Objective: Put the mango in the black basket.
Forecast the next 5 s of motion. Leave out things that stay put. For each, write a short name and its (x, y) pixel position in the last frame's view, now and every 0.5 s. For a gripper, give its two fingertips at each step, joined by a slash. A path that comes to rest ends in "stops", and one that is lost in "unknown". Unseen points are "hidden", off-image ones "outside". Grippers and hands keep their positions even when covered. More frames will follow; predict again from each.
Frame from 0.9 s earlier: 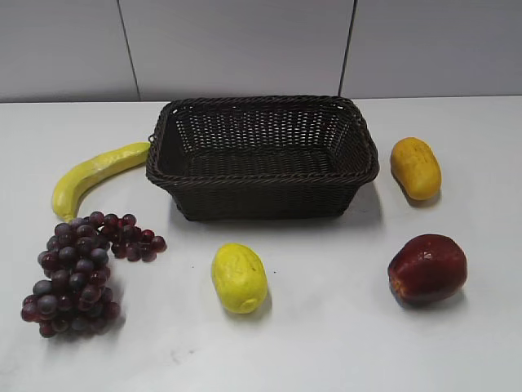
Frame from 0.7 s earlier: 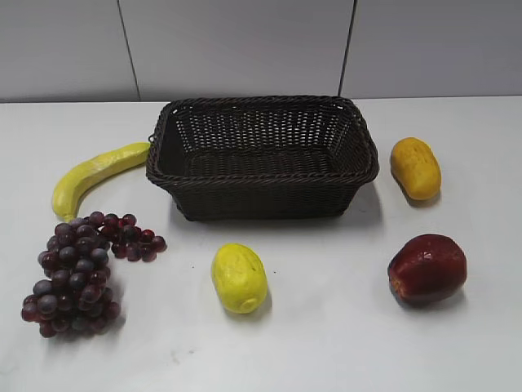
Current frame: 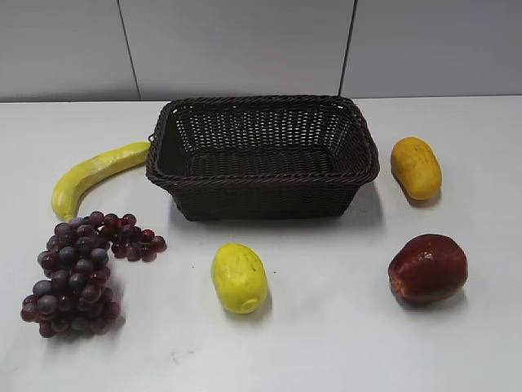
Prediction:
orange-yellow mango: (416, 168) (416, 168) (416, 168) (416, 168) (417, 165) (419, 152) (399, 108) (350, 77) (309, 122) (277, 158) (277, 158)
robot's right gripper: outside outside (511, 109)/outside (431, 137)/(480, 133) (401, 156)/(443, 152) (398, 171)/(432, 168) (394, 102)/(430, 100) (287, 80)/(322, 71) (259, 159)/(288, 146) (261, 167)/(296, 152) (324, 35)/(371, 12)

